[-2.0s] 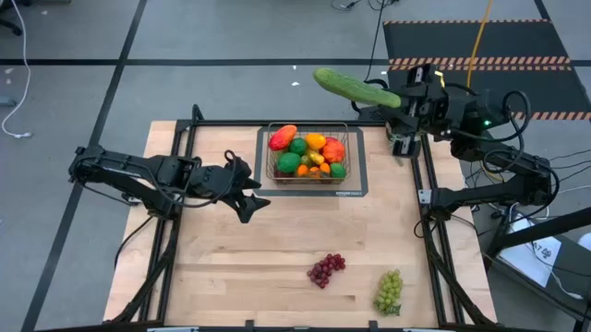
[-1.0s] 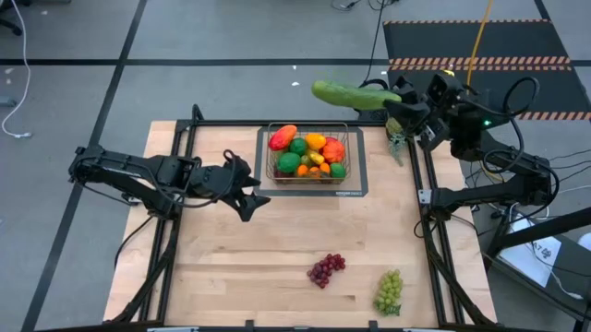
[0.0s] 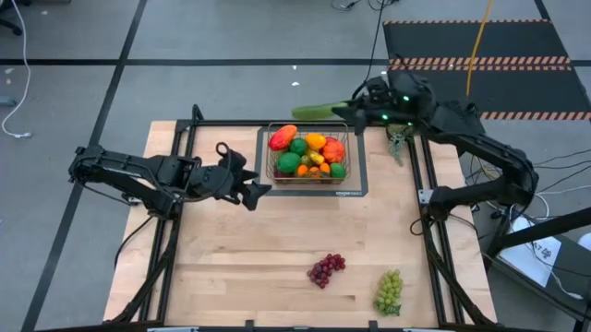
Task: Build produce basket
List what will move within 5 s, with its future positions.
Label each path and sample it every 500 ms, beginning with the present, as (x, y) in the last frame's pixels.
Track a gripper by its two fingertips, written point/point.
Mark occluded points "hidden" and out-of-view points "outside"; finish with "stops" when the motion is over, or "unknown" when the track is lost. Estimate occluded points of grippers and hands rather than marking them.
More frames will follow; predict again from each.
green cucumber: (322, 112) (321, 117) (319, 127) stops
robot's left gripper: (259, 175)/(272, 187) (259, 172)/(273, 184) (264, 180)/(278, 191) (271, 181)/(284, 193) (273, 187)/(285, 199) (272, 194)/(283, 208) (286, 205)/(294, 223) (304, 260)/(314, 279) (318, 287)/(330, 304) (311, 285)/(318, 295) (314, 275)/(320, 283)
robot's right gripper: (333, 108)/(335, 104) (323, 119)/(326, 115) (323, 124)/(327, 121) (326, 130)/(331, 125) (333, 125)/(342, 118) (347, 123)/(354, 116) (375, 165)/(376, 158) (385, 177)/(385, 168) (393, 194)/(388, 184) stops

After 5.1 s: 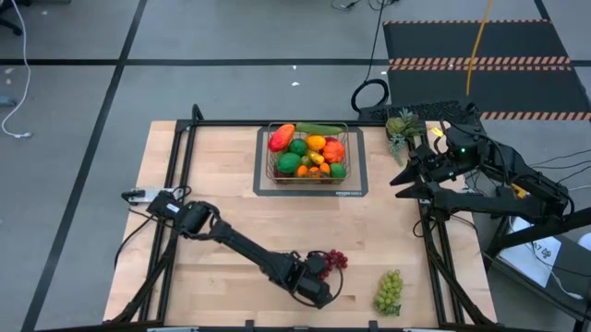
red grape bunch: (330, 265) (330, 259) (332, 255) (333, 250) (334, 247) (336, 245) (344, 241) (348, 237) stops
robot's left gripper: (313, 273)/(319, 280) (312, 262)/(318, 269) (311, 254)/(317, 261) (317, 250)/(321, 257) (309, 245)/(313, 252) (317, 243)/(321, 250) (326, 239)/(332, 245) (337, 213)/(343, 218) (338, 201)/(345, 202) (328, 217)/(342, 217) (324, 224)/(337, 223)

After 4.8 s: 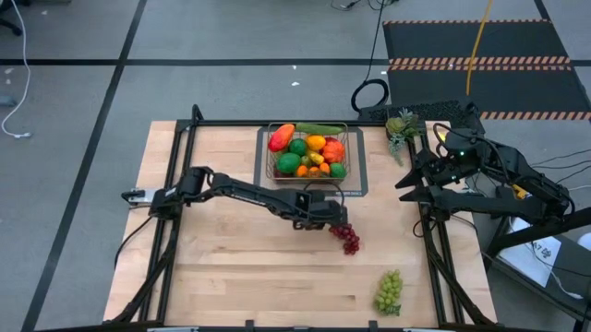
red grape bunch: (345, 236) (347, 236) (352, 237) (361, 240) stops
robot's left gripper: (324, 223)/(338, 222) (328, 228)/(338, 226) (333, 229)/(342, 228) (356, 253)/(361, 253) (355, 246)/(358, 248) (348, 232)/(352, 240) (334, 220)/(335, 237) (334, 224)/(334, 240) (336, 238)/(337, 251) (339, 236)/(342, 247) (341, 236)/(344, 245)
robot's right gripper: (398, 198)/(395, 188) (398, 199)/(394, 188) (398, 199)/(394, 188) (398, 198)/(394, 188) (399, 200)/(395, 190) (400, 200)/(397, 191) (393, 184)/(395, 180) (391, 175)/(396, 174) stops

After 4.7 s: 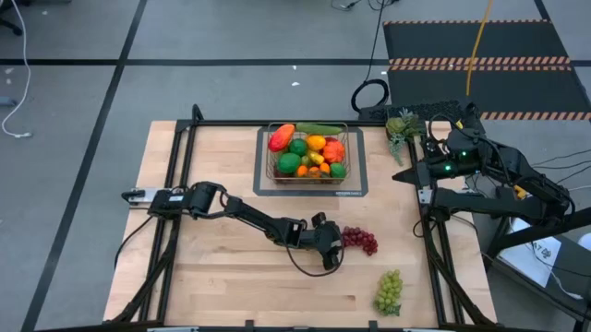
red grape bunch: (360, 241) (361, 239) (362, 238) (363, 237) (362, 235) (362, 233) (361, 234) (361, 236) (360, 239) (361, 234) (364, 223)
robot's left gripper: (340, 236)/(343, 247) (341, 235)/(344, 243) (344, 235)/(344, 235) (347, 225)/(347, 225) (352, 224)/(352, 224) (354, 220)/(354, 220) (356, 222)/(356, 222) (356, 221)/(356, 221) (356, 221)/(356, 221) (349, 206)/(354, 215) (327, 202)/(333, 209)
robot's right gripper: (391, 177)/(395, 176) (391, 176)/(395, 174) (389, 174)/(393, 172) (378, 186)/(383, 182) (365, 211)/(370, 202) (357, 222)/(361, 211) (358, 226)/(359, 217) (355, 225)/(355, 218) (354, 225)/(354, 224) (356, 227)/(356, 227) (359, 217)/(359, 217)

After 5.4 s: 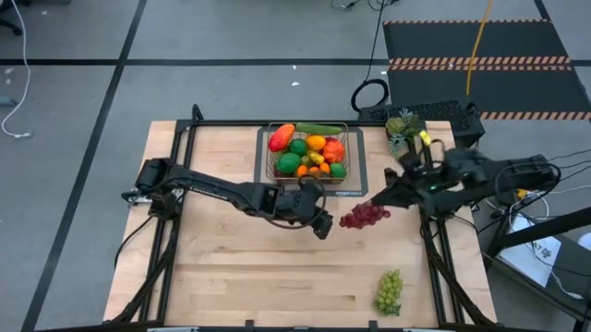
red grape bunch: (366, 215) (377, 206) (388, 197) (399, 188) (397, 185) (397, 182) (402, 178) (399, 173) (368, 167) (336, 161) (318, 150)
robot's left gripper: (328, 213)/(332, 217) (337, 228)/(342, 232) (334, 228)/(338, 231) (335, 213)/(340, 217) (340, 204)/(345, 209) (338, 209)/(343, 212) (333, 215)/(338, 218) (325, 212)/(330, 216) (276, 191)/(281, 196) (243, 188)/(248, 194) (236, 183)/(241, 189)
robot's right gripper: (371, 202)/(371, 202) (416, 183)/(415, 183) (440, 183)/(439, 183) (428, 185)/(428, 185) (422, 185)/(422, 185) (436, 184)/(436, 183) (451, 192)/(451, 192) (417, 153)/(417, 153) (364, 160)/(364, 160) (325, 158)/(325, 158) (316, 127)/(316, 127)

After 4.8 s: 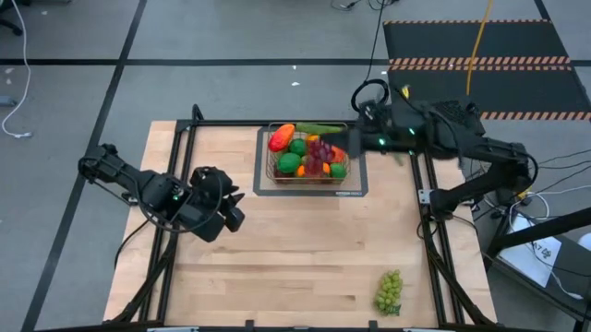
red grape bunch: (318, 157) (319, 140) (344, 136) (346, 129) (338, 135) (330, 139) (325, 142) stops
robot's left gripper: (240, 188)/(245, 194) (235, 181)/(241, 186) (234, 179)/(240, 184) (235, 180)/(240, 185) (235, 180)/(241, 186) (235, 181)/(241, 186) (237, 181)/(243, 186) (242, 184)/(248, 189) (244, 192)/(250, 197) (244, 196)/(249, 201) (258, 213)/(263, 218)
robot's right gripper: (321, 138)/(321, 138) (317, 123)/(317, 123) (340, 126)/(340, 126) (346, 116)/(346, 116) (339, 124)/(339, 124) (326, 128)/(326, 127) (317, 132)/(318, 131) (310, 131)/(318, 123) (321, 141)/(328, 134) (343, 179)/(349, 169) (372, 227)/(377, 214)

